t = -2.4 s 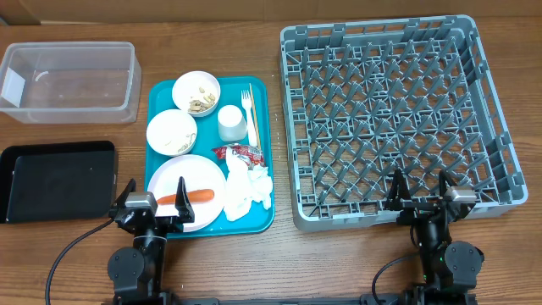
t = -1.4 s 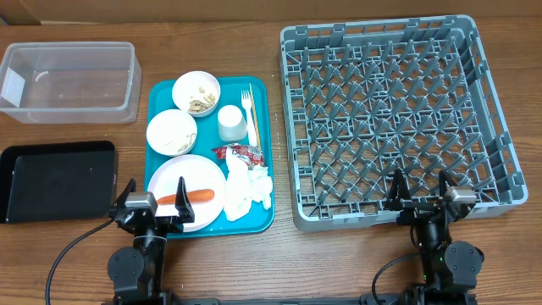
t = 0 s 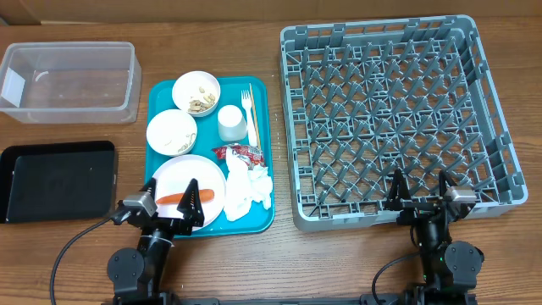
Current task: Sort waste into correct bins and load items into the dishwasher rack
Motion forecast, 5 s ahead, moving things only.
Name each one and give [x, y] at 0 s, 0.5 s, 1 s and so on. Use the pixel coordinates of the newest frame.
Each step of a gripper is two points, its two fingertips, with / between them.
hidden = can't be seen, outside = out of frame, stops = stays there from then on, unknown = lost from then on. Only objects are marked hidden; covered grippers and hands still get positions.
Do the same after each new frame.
robot's left gripper: [157, 179]/[194, 179] [188, 185]/[215, 191] [163, 188]/[198, 184] [169, 198]/[200, 177] [152, 212]/[183, 176] [166, 218]/[191, 179] [162, 222]/[190, 185] [181, 231]/[194, 192] [188, 231]/[192, 191] [186, 225]/[188, 186] [190, 219]/[191, 185]

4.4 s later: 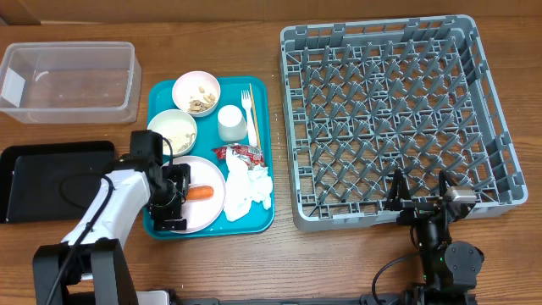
orange carrot: [185, 195] [186, 194] [186, 197] [184, 189] [182, 182] [125, 175] [75, 173] [66, 181] stops
robot's left gripper: [185, 224]/[187, 184] [189, 223]/[190, 184] [191, 209]/[191, 191] [191, 205]/[191, 195] [188, 194]/[189, 184] [142, 156]/[143, 146] [62, 183]/[61, 172] [68, 189]/[68, 167] [71, 181]/[72, 152] [127, 128]/[160, 100] [156, 121]/[198, 113]

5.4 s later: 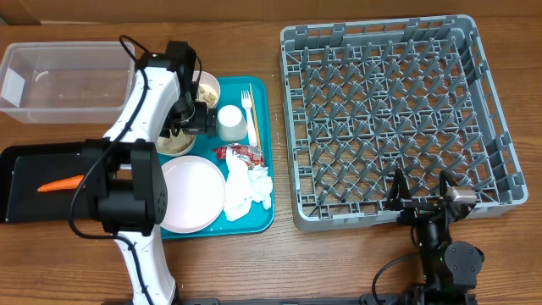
white bowl: [172, 133] [172, 133] [168, 133] [165, 136] [160, 129] [109, 130] [81, 141] [62, 155] [51, 158] stops
robot's left gripper: [170, 136]/[209, 135] [177, 137]/[202, 139] [183, 143]/[194, 144] [187, 141]/[187, 141] [184, 134]/[184, 134] [139, 112]/[139, 112] [68, 125]/[68, 125] [67, 139]/[67, 139] [54, 136]/[54, 136] [48, 137]/[48, 137] [50, 145]/[50, 145]

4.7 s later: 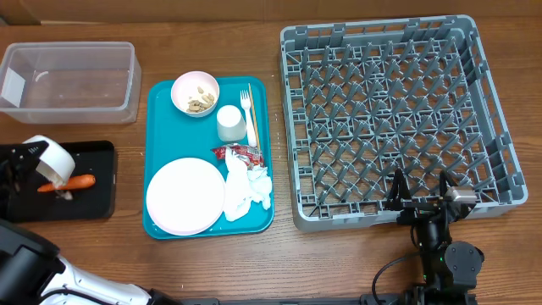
white bowl: [50, 160] [53, 158] [56, 157] [58, 157] [56, 153] [58, 155] [57, 170] [59, 182] [67, 187] [73, 191] [72, 191]
robot's left gripper: [46, 144]/[46, 144] [53, 146]/[53, 146] [51, 144]/[51, 144] [58, 147]/[58, 147] [49, 143]/[49, 143] [51, 146]/[51, 145] [53, 145]/[53, 145] [70, 167]/[70, 167] [62, 175]/[70, 163] [69, 178]/[87, 156] [73, 192]/[87, 169]

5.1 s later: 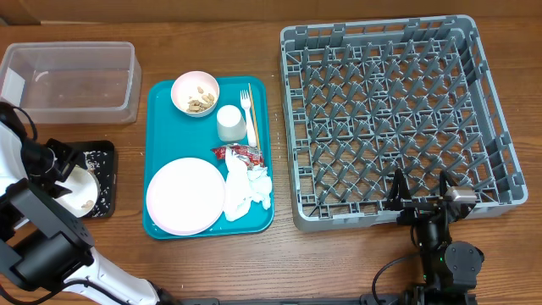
white bowl: [72, 191] [72, 191] [68, 188] [67, 165] [59, 136] [33, 136] [65, 125] [149, 107] [159, 128] [162, 134] [164, 140]
robot's left gripper: [72, 190]/[86, 168] [78, 180]/[88, 163] [86, 172]/[86, 172] [86, 131]/[86, 131] [37, 127]/[37, 126] [21, 132]/[21, 132] [49, 117]/[49, 117] [168, 107]/[168, 107] [177, 122]/[177, 122] [184, 131]/[184, 131] [188, 136]/[188, 136]

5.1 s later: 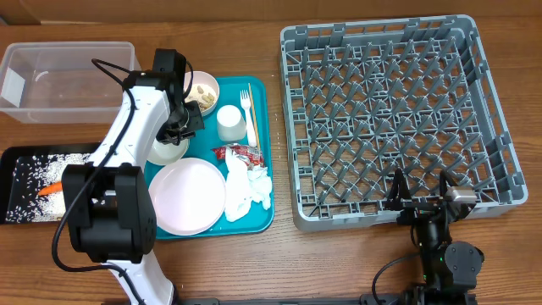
robot's left gripper: [188, 134]/[188, 134] [179, 139]/[196, 134] [175, 102]/[196, 98] [173, 92]/[205, 93] [190, 97]/[219, 103] [190, 96]/[219, 102] [194, 97]/[218, 103] [197, 98]/[216, 102] [199, 97]/[220, 101] [199, 96]/[220, 101] [201, 103]/[221, 107]

